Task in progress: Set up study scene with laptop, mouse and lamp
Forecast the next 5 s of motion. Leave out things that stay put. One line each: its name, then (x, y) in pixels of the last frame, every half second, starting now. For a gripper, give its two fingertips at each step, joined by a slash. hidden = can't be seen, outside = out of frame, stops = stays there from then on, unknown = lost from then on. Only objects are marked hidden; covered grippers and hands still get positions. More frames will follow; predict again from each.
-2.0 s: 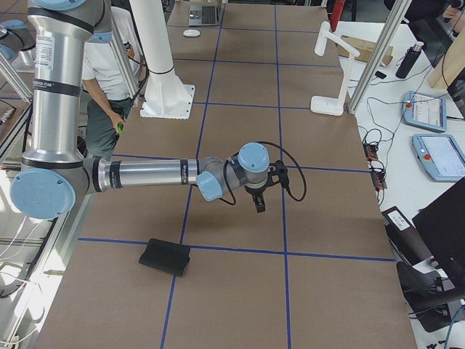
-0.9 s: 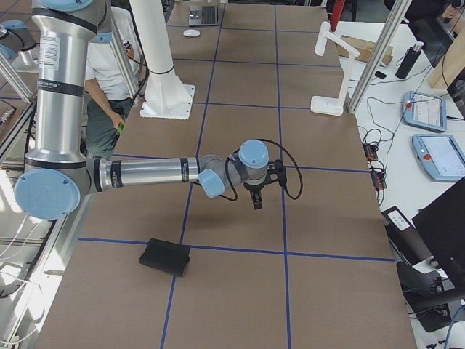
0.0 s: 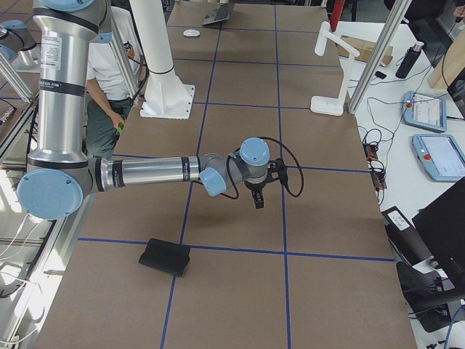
grey laptop: (219, 12) (237, 23) (255, 35) (265, 49) (259, 72) (264, 84) (272, 85) (279, 84) (281, 85) stops
robot's left gripper: outside outside outside (274, 8)/(275, 8) (267, 33)/(268, 33) (279, 49)/(280, 49) (290, 48)/(291, 48) (295, 50)/(296, 50) (297, 52)/(298, 52) stops
robot's right gripper: (254, 184)/(259, 205) (258, 183)/(264, 204) (261, 188)/(266, 208) (261, 189)/(267, 209) (262, 189)/(267, 209) (262, 190)/(267, 211) (262, 193)/(266, 213) (261, 199)/(266, 219) stops

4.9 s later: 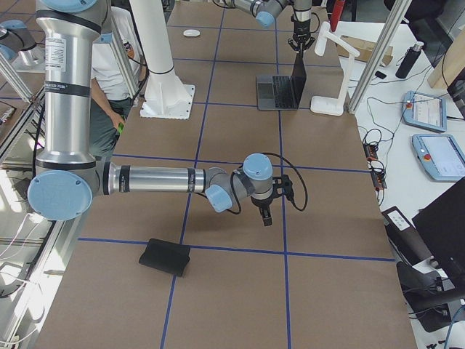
robot's left gripper: (298, 53)/(299, 53) (292, 52)/(302, 51) (276, 40)/(286, 39) (264, 30)/(273, 31) (257, 20)/(266, 23) (257, 16)/(266, 19) stops
robot's right gripper: (262, 201)/(267, 222) (263, 200)/(268, 221) (260, 197)/(265, 218) (251, 213)/(262, 235) (232, 237)/(249, 257) (211, 241)/(226, 260) (197, 242)/(210, 262) (188, 242)/(199, 261) (182, 243)/(194, 261) (179, 245)/(191, 263) (175, 249)/(188, 266)

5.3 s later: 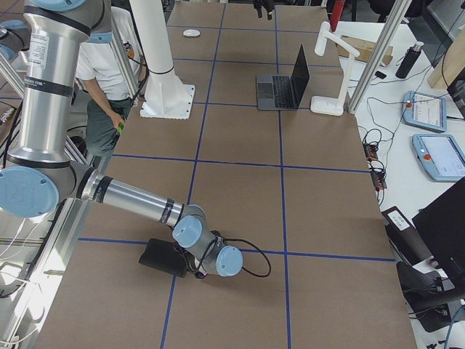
black mouse pad: (165, 257) (165, 257) (165, 257) (164, 256) (163, 255) (171, 248) (192, 231) (214, 214) (234, 197) (248, 182) (259, 170)
robot's right gripper: (174, 249)/(187, 267) (171, 251)/(183, 269) (170, 249)/(182, 268) (170, 249)/(178, 263) (174, 253)/(176, 257) (178, 251)/(178, 252) (189, 235)/(189, 235) (218, 205)/(218, 205) (242, 183)/(242, 183) (261, 160)/(261, 160) (269, 153)/(269, 153)

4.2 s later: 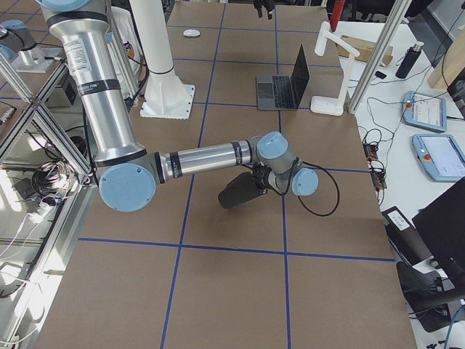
black mouse pad: (241, 190) (252, 178) (262, 167) (268, 158) (268, 151) (267, 145) (267, 140) stops
robot's left gripper: (258, 13)/(267, 15) (258, 13)/(267, 15) (258, 14)/(267, 15) (258, 14)/(267, 16) (258, 14)/(267, 15) (258, 14)/(267, 16) (258, 14)/(267, 16) (258, 14)/(267, 16) (258, 14)/(267, 16) (255, 14)/(264, 17) (246, 14)/(250, 20)
robot's right gripper: (249, 175)/(249, 176) (265, 155)/(265, 156) (273, 147)/(273, 147) (275, 135)/(275, 135) (277, 124)/(277, 124) (279, 115)/(278, 120) (287, 105)/(284, 117) (295, 106)/(292, 119) (293, 123)/(289, 136) (286, 151)/(285, 166) (285, 181)/(291, 198)

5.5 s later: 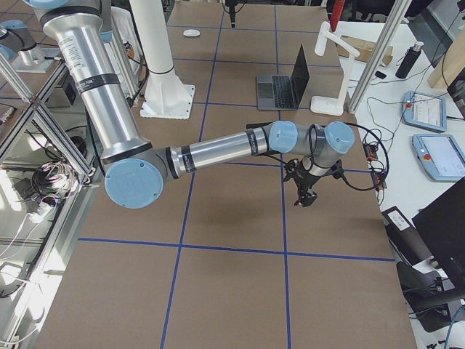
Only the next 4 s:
robot's left gripper: (228, 16)/(228, 23) (221, 17)/(220, 22) (215, 15)/(214, 20) (211, 20)/(210, 26) (205, 20)/(205, 27) (201, 25)/(201, 32) (197, 24)/(196, 32) (193, 24)/(194, 31) (190, 26)/(191, 33)
robot's right gripper: (285, 181)/(296, 203) (285, 178)/(296, 199) (285, 176)/(297, 197) (286, 172)/(297, 193) (287, 169)/(297, 191) (286, 168)/(296, 189) stops

